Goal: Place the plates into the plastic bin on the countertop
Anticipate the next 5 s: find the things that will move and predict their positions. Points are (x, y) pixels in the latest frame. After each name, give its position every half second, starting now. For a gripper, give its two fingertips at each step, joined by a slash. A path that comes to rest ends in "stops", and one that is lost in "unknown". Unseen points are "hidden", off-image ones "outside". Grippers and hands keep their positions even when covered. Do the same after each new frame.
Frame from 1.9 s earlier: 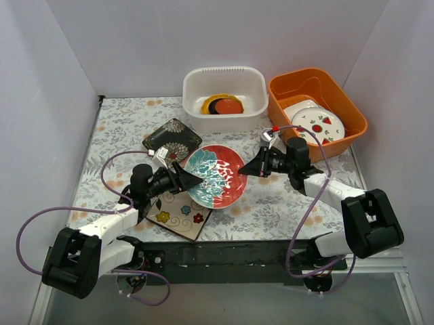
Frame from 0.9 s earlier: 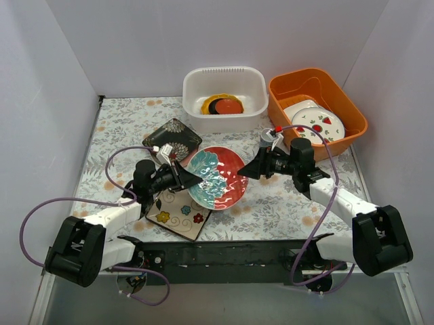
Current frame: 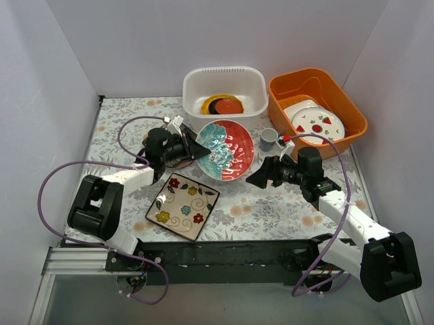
red and teal round plate: (225, 150) (228, 132) (233, 111) (238, 99) (232, 86) (228, 79) (235, 92) (237, 96) (235, 100) stops
robot's left gripper: (209, 151)/(210, 151) (212, 131)/(214, 131) (218, 113)/(219, 113) (222, 103)/(223, 102) (215, 93)/(216, 92) (211, 81)/(213, 80) (223, 97)/(225, 97) (223, 99)/(225, 98) (213, 89)/(225, 88) (210, 87)/(226, 86) (207, 87)/(224, 85)
robot's right gripper: (246, 179)/(259, 175) (246, 194)/(257, 191) (247, 198)/(257, 193) (250, 199)/(263, 195) (250, 204)/(262, 201) (245, 203)/(255, 199) (245, 204)/(254, 200) (246, 205)/(255, 201) (249, 209)/(259, 205) (249, 209)/(260, 205) (247, 206)/(256, 202)

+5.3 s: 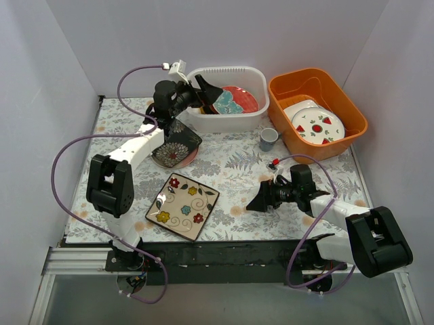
cream square floral plate: (182, 207) (182, 207) (182, 207) (182, 207) (182, 207) (182, 207) (178, 208) (184, 204) (201, 195) (210, 191) (211, 192)
robot's left gripper: (205, 91)/(222, 89) (187, 113)/(206, 110) (179, 156)/(196, 149) (165, 174)/(183, 163) (161, 182)/(178, 170) (160, 184)/(178, 172) (159, 182)/(177, 171) (160, 183)/(179, 173) (161, 186)/(180, 176) (168, 197)/(184, 185) (178, 194)/(188, 181)
robot's right gripper: (246, 207)/(255, 202) (245, 208)/(254, 204) (236, 207)/(245, 203) (227, 206)/(236, 202) (219, 199)/(228, 196) (209, 194)/(216, 193) (209, 197)/(209, 197) (216, 197)/(216, 197) (238, 185)/(238, 185) (243, 188)/(243, 188) (245, 190)/(245, 190)

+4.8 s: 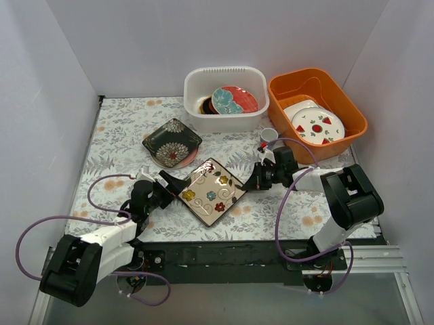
cream square floral plate: (210, 192) (213, 191) (215, 187) (218, 183) (223, 183) (232, 184) (233, 191) (234, 186) (237, 178) (232, 169) (229, 152)
robot's left gripper: (176, 195)/(188, 183) (179, 193)/(188, 180) (186, 189)/(194, 183) (193, 186)/(196, 184) (199, 183)/(200, 182) (209, 178)/(210, 178) (210, 183)/(211, 183) (211, 177)/(213, 177) (215, 167)/(217, 167) (212, 159)/(214, 158) (210, 144)/(211, 143)
robot's right gripper: (244, 189)/(244, 189) (245, 190)/(245, 190) (247, 189)/(247, 189) (249, 188)/(249, 188) (252, 191)/(252, 191) (249, 192)/(259, 190) (250, 187)/(262, 186) (254, 182)/(267, 180) (256, 186)/(270, 184) (258, 187)/(272, 185) (256, 190)/(269, 189)

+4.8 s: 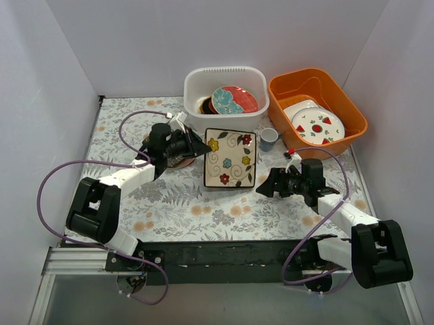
cream square floral plate: (230, 158) (229, 140) (226, 127) (227, 113) (227, 99) (227, 90) (224, 88) (217, 85) (215, 89) (220, 92) (224, 95)
robot's left gripper: (210, 148)/(211, 148) (207, 129)/(209, 129) (205, 118)/(206, 117) (209, 103)/(210, 102) (206, 84)/(207, 83) (206, 76)/(207, 75) (203, 76)/(204, 75) (196, 74)/(197, 72) (195, 79)/(195, 77) (201, 83)/(201, 82) (201, 84)/(202, 83)
robot's right gripper: (257, 189)/(270, 188) (255, 190)/(268, 188) (256, 193)/(269, 191) (258, 196)/(272, 194) (258, 197)/(271, 196) (255, 196)/(268, 194) stops

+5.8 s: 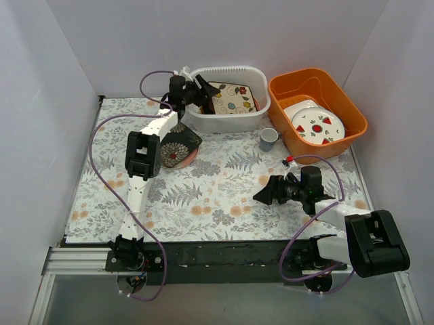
robot's left gripper: (212, 98)/(219, 91) (209, 103)/(224, 96) (201, 101)/(220, 95) (188, 97)/(208, 90) (174, 115)/(195, 107) (162, 143)/(180, 132) (152, 162)/(164, 146) (157, 160)/(166, 146) (161, 158)/(166, 148) (164, 154)/(165, 153) (163, 155)/(164, 153)
robot's right gripper: (254, 197)/(265, 194) (256, 200)/(268, 197) (257, 201)/(270, 199) (257, 202)/(270, 200) (248, 203)/(261, 200) (233, 204)/(245, 200) (229, 206)/(240, 202) stops

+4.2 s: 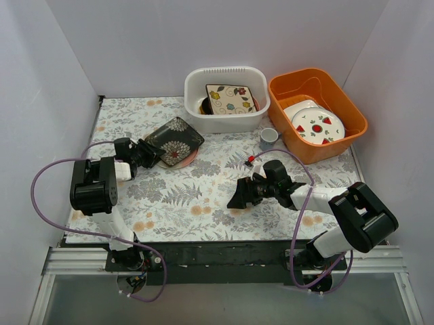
black square floral plate: (174, 142) (177, 142) (176, 143) (174, 137) (171, 130) (170, 123) (179, 116) (199, 107) (212, 98) (220, 89) (224, 85)
robot's left gripper: (162, 156)/(165, 151) (164, 155)/(165, 153) (163, 155)/(163, 153) (157, 149)/(158, 148) (151, 148)/(152, 147) (152, 136)/(153, 134) (161, 129)/(162, 127) (180, 114)/(181, 113) (187, 105)/(188, 104) (199, 94)/(201, 93) (207, 93)/(208, 92)

